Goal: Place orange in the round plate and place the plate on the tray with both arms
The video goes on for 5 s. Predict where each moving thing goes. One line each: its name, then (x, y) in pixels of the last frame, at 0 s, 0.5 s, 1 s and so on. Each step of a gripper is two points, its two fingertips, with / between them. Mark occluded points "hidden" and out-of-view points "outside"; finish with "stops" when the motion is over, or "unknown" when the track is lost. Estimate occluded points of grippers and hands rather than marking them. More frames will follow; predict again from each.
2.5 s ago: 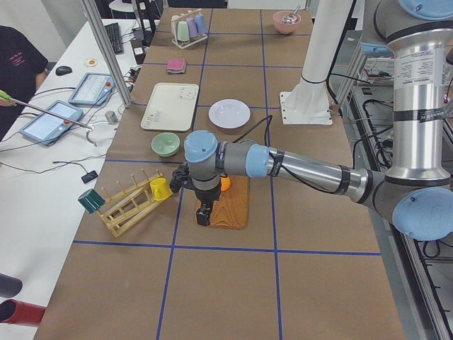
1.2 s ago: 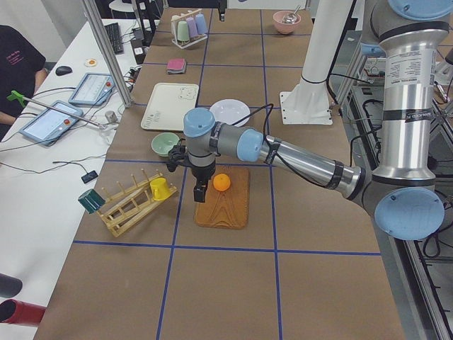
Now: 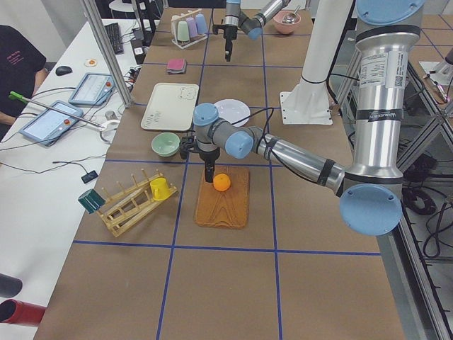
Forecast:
orange: (222, 182) (222, 182) (222, 182) (221, 181) (221, 178) (220, 176) (220, 150) (223, 121) (229, 113) stops
robot's left gripper: (211, 182)/(212, 164) (211, 188)/(212, 170) (214, 189)/(214, 172) (218, 188)/(218, 171) (221, 189)/(220, 173) (220, 186)/(220, 173) (217, 157)/(215, 144) (224, 125)/(222, 114) (230, 117)/(228, 107) stops
robot's right gripper: (228, 58)/(229, 60) (230, 64)/(232, 66) (233, 66)/(234, 69) (234, 68)/(235, 70) (234, 68)/(235, 70) (234, 69)/(235, 71) (232, 74)/(233, 77) (228, 82)/(229, 86) (226, 90)/(227, 92) (228, 93)/(229, 95) (230, 96)/(230, 98)

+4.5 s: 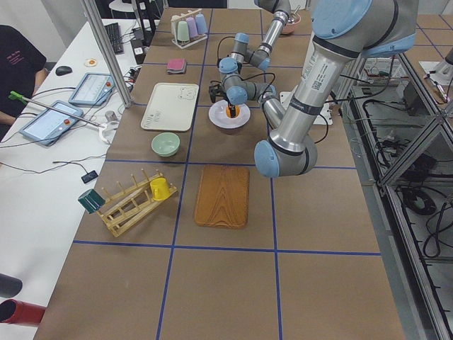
orange: (232, 110) (232, 113) (231, 116) (230, 118) (227, 118) (223, 118) (204, 111) (179, 103) (171, 103) stops
white round plate: (229, 113) (229, 115) (229, 116) (229, 117) (225, 116) (222, 116) (205, 108) (184, 97) (177, 96) stops
robot's left gripper: (233, 117)/(231, 106) (231, 117)/(229, 104) (226, 118)/(224, 104) (222, 119)/(219, 104) (218, 119)/(216, 104) (212, 126)/(212, 110) (200, 143)/(204, 127) (192, 155)/(198, 139) (192, 158)/(198, 141) stops
robot's right gripper: (228, 93)/(229, 95) (230, 96)/(231, 98) (231, 101)/(231, 102) (231, 102)/(231, 103) (230, 99)/(230, 99) (227, 96)/(227, 96) (209, 87)/(209, 88) (191, 84)/(191, 85) (188, 88)/(188, 88) (187, 90)/(191, 92) (193, 85)/(199, 81)

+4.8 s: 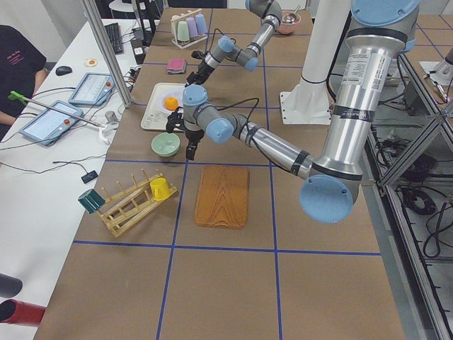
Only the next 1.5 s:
robot's left gripper: (192, 159)/(198, 143) (190, 163)/(197, 147) (188, 192)/(198, 174) (193, 216)/(203, 197)
robot's right gripper: (187, 87)/(195, 87) (201, 70)/(202, 63) (195, 34)/(194, 27) (204, 10)/(202, 2)

